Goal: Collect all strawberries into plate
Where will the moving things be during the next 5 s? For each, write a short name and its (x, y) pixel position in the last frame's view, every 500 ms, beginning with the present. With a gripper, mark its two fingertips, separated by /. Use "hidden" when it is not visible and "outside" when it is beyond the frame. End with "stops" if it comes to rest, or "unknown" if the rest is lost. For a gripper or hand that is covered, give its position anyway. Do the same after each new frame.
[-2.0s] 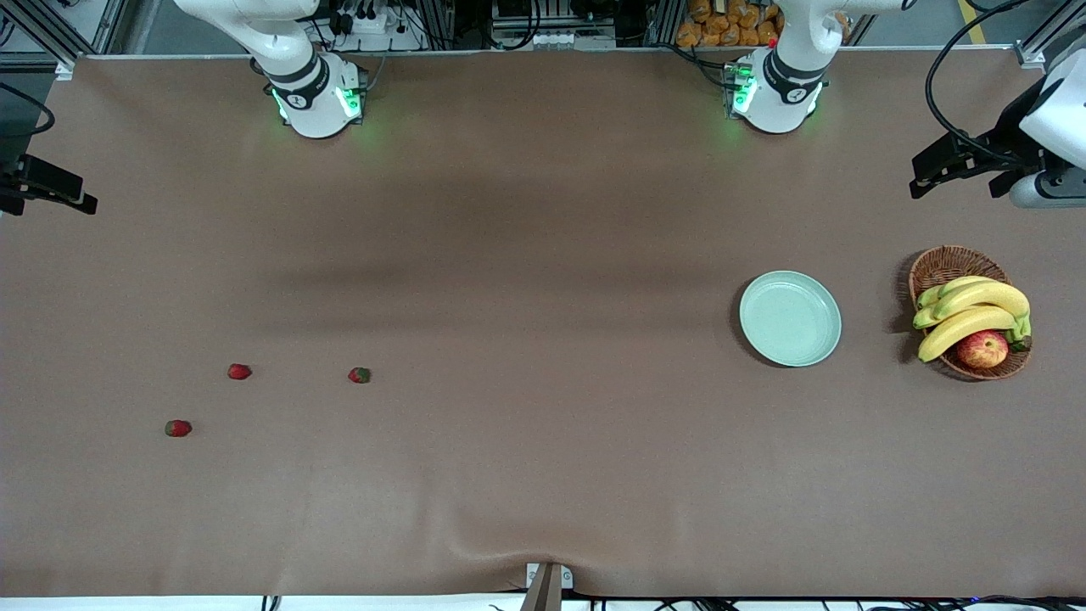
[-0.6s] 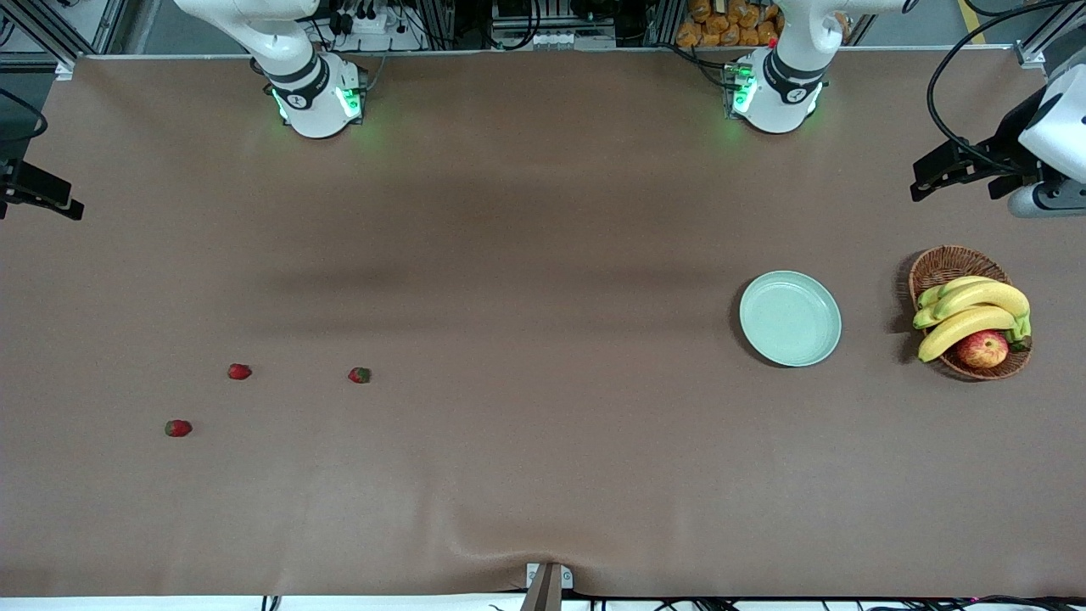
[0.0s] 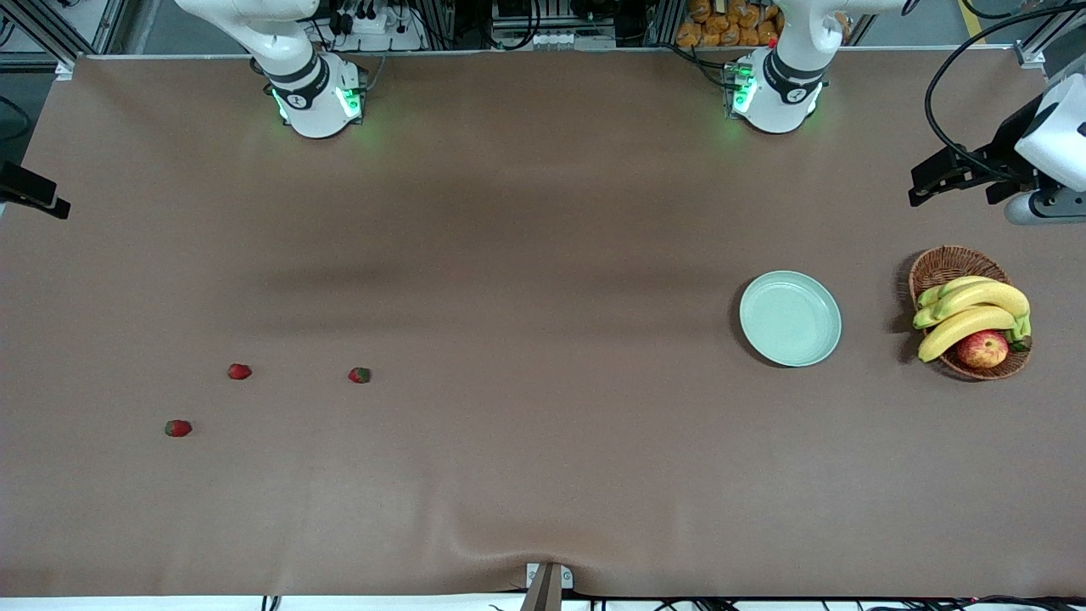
robot's left gripper: (914, 201)/(985, 198) (913, 203)/(984, 200) (913, 203)/(984, 200) (918, 203)/(989, 201) (923, 203)/(995, 201) (920, 209)/(991, 207) (914, 219)/(984, 218) (906, 227)/(974, 226) (903, 231)/(971, 230) (899, 236)/(967, 235) (898, 237)/(965, 237)
robot's right gripper: outside/(68, 213) outside/(70, 216) (2, 214)/(73, 216) (34, 235)/(104, 234) (149, 312)/(211, 303) (240, 359)/(294, 346) (287, 396)/(336, 380) (306, 408)/(353, 386) (334, 415)/(372, 380) (324, 409)/(353, 370) (343, 400)/(369, 362)

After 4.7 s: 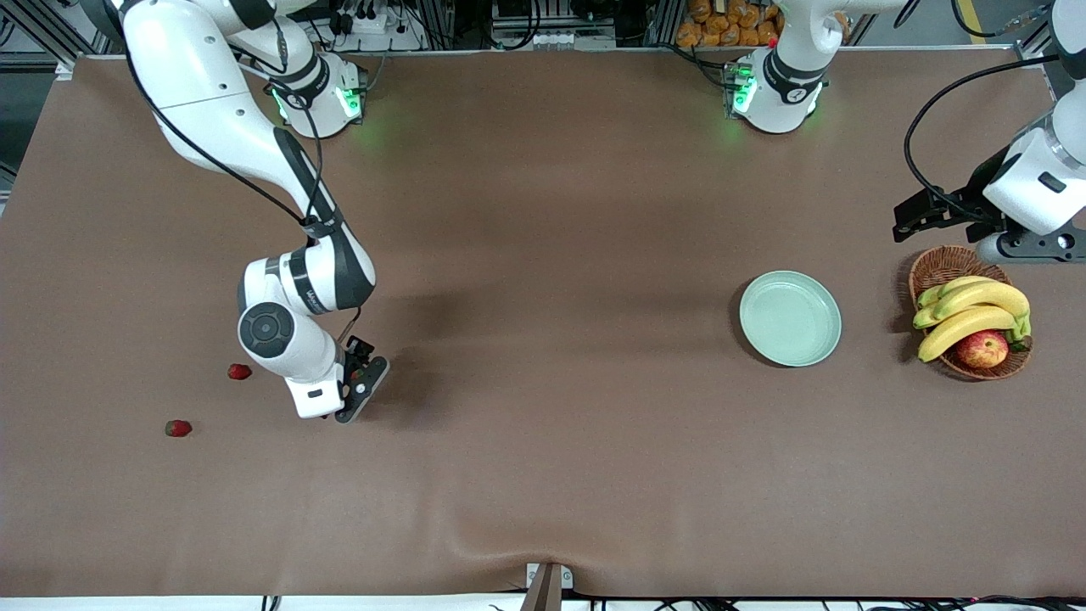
robot's left gripper: (898, 237)/(966, 237) (897, 237)/(964, 237) (897, 238)/(964, 238) (896, 239)/(963, 238) (896, 240)/(962, 239) (895, 241)/(962, 240) (892, 243)/(958, 242) (891, 244)/(957, 243) (888, 246)/(953, 246) (885, 250)/(949, 249) (882, 252)/(946, 251)
robot's right gripper: (337, 404)/(364, 366) (343, 397)/(369, 359) (344, 395)/(369, 357) (351, 387)/(364, 368) (354, 385)/(363, 372) (337, 406)/(347, 392) (308, 414)/(323, 402) (310, 397)/(328, 388) (450, 346)/(467, 340) (534, 311)/(549, 307) (563, 316)/(577, 312)

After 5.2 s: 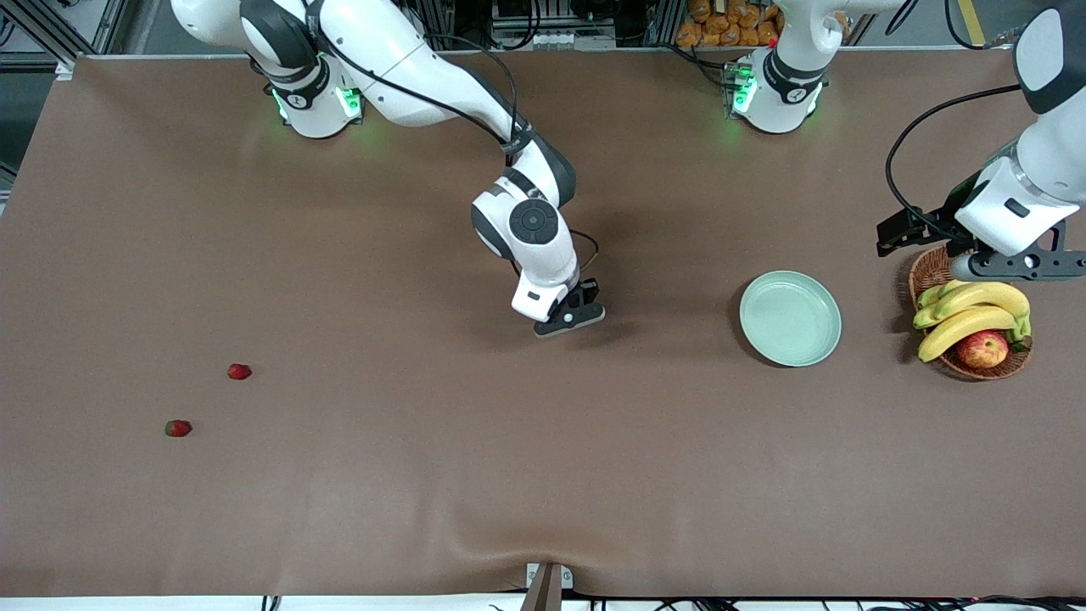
robot's left gripper: (882, 252)/(946, 252) (873, 256)/(937, 256) (837, 255)/(900, 256) (746, 268)/(804, 263) (624, 291)/(675, 273) (559, 313)/(600, 289) (547, 315)/(582, 289) (552, 322)/(580, 298) (560, 320)/(579, 303) (566, 328)/(576, 319) (632, 354)/(643, 343)
robot's right gripper: (561, 317)/(577, 312) (558, 322)/(595, 309) (481, 359)/(530, 352) (362, 401)/(413, 400) (338, 391)/(389, 391) (317, 393)/(367, 395) (239, 389)/(286, 396) (203, 375)/(250, 374) (191, 379)/(236, 359) (193, 389)/(229, 354) (209, 391)/(240, 354)

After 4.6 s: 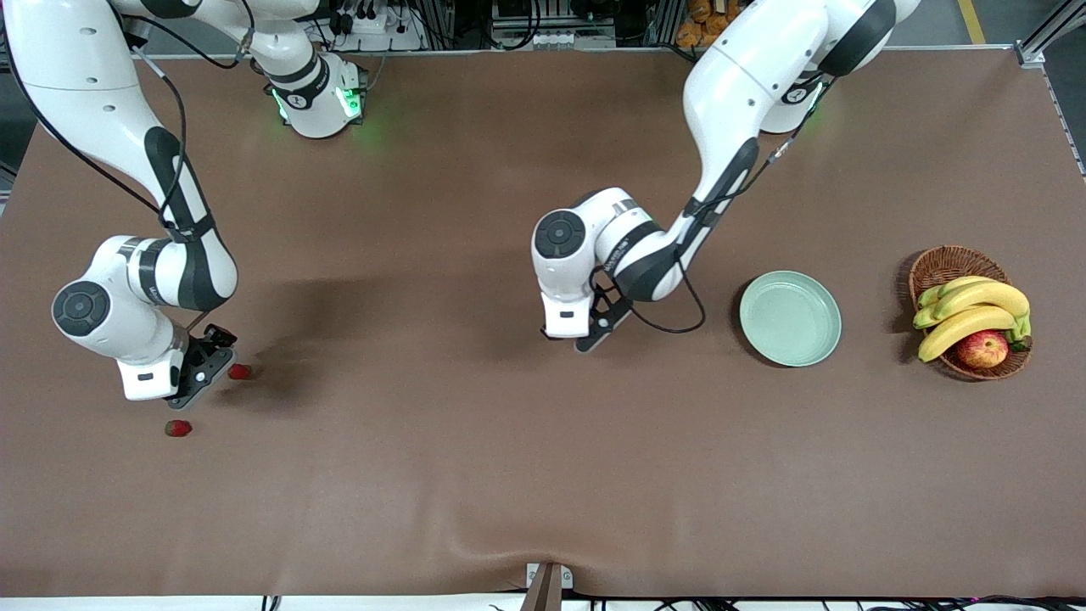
robot's left gripper: (569, 332)/(579, 322) (642, 354)/(653, 343) (740, 342)/(753, 334) (783, 331)/(797, 326) (787, 338)/(812, 328) (791, 346)/(838, 328) (751, 340)/(799, 322) (691, 336)/(734, 310) (682, 335)/(722, 307) stops
robot's right gripper: (194, 390)/(229, 354) (210, 390)/(241, 354) (215, 388)/(245, 352) (217, 388)/(248, 352) (226, 385)/(247, 359) (232, 381)/(242, 369) (264, 400)/(275, 388) (393, 398)/(405, 387) (530, 341)/(541, 331) (539, 338)/(551, 329) (557, 323)/(568, 314)

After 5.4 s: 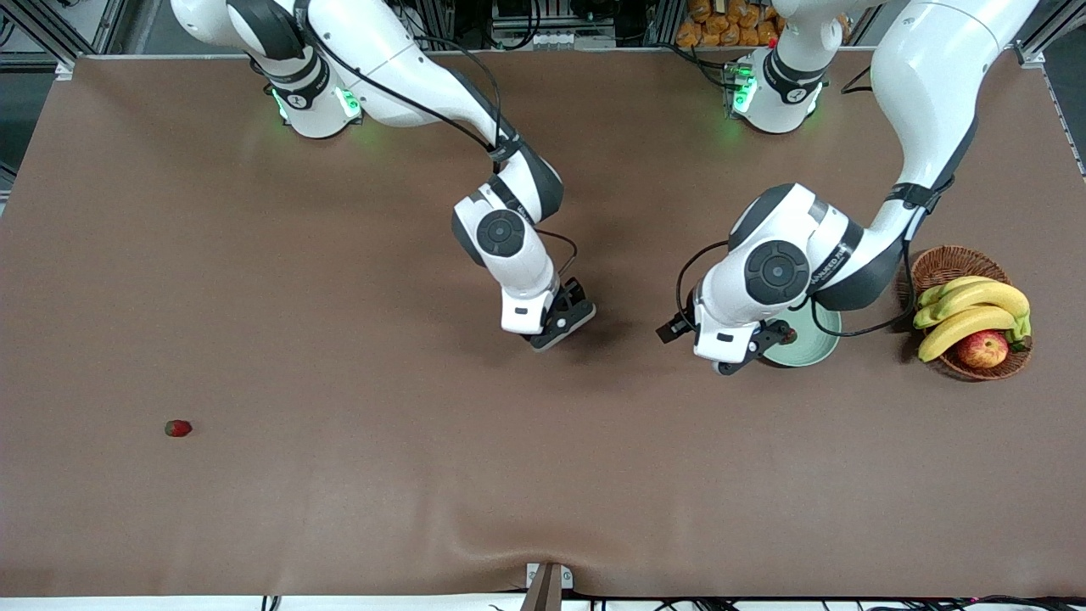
red strawberry: hidden (562, 321) hidden hidden hidden hidden hidden hidden (783, 313) (787, 316) hidden
robot's left gripper: (670, 330)/(710, 302) (606, 331)/(638, 298) (553, 346)/(577, 311) (551, 346)/(571, 314) (555, 336)/(564, 323) (573, 346)/(582, 334) (658, 349)/(669, 337) (751, 326)/(765, 318) (775, 320)/(794, 311) (764, 330)/(810, 309) (721, 329)/(769, 307)
robot's right gripper: (545, 334)/(573, 314) (450, 373)/(495, 353) (285, 419)/(338, 405) (206, 426)/(260, 413) (146, 393)/(200, 389) (138, 400)/(189, 390) (124, 430)/(171, 400) (151, 441)/(190, 405) (157, 445)/(195, 409) (160, 442)/(191, 413) (171, 435)/(186, 421)

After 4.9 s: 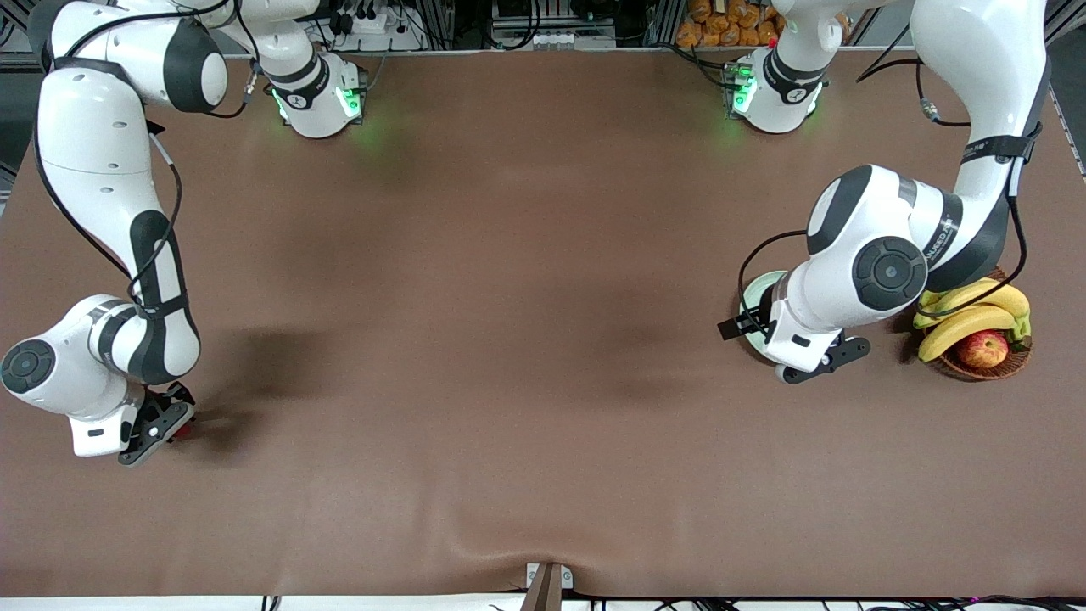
red strawberry: (178, 428) (199, 443) (240, 453) (317, 448) hidden hidden hidden (524, 317) stops
robot's left gripper: (731, 329)/(779, 309) (678, 323)/(724, 296) (663, 327)/(706, 297) (650, 332)/(690, 300) (650, 333)/(690, 302) (647, 337)/(687, 306) (647, 338)/(687, 307) (624, 340)/(662, 309) (567, 337)/(601, 306) (530, 313)/(561, 296) (519, 312)/(551, 302)
robot's right gripper: (166, 438)/(189, 416) (170, 442)/(184, 429) (230, 470)/(243, 455) (332, 453)/(344, 438) (468, 408)/(480, 395) (526, 367)/(536, 353) (530, 352)/(542, 334) (509, 371)/(537, 335) (374, 407)/(420, 374) (207, 397)/(266, 375) (97, 330)/(157, 314)

